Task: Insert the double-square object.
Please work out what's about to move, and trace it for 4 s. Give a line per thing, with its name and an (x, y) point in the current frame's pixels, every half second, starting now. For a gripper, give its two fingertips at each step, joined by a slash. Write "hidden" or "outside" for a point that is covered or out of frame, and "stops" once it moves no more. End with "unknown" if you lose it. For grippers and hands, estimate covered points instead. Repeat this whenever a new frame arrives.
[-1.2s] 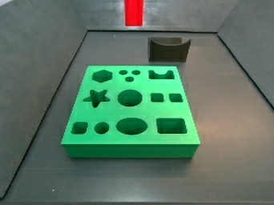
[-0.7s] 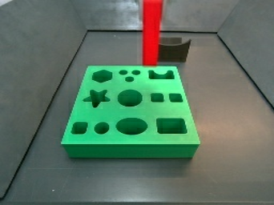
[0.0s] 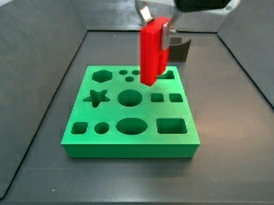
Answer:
red double-square peg: (155, 50) (168, 60) (171, 67) (174, 69) (177, 74) (173, 76) (170, 78) (169, 81) (168, 83)
robot gripper: (148, 43)/(165, 48) (165, 54)/(179, 59) (170, 62)/(179, 68) (174, 63)/(179, 71) (179, 69)/(182, 77) (175, 71)/(177, 79) (173, 73)/(175, 81) (171, 76)/(173, 84) (170, 79)/(172, 87)

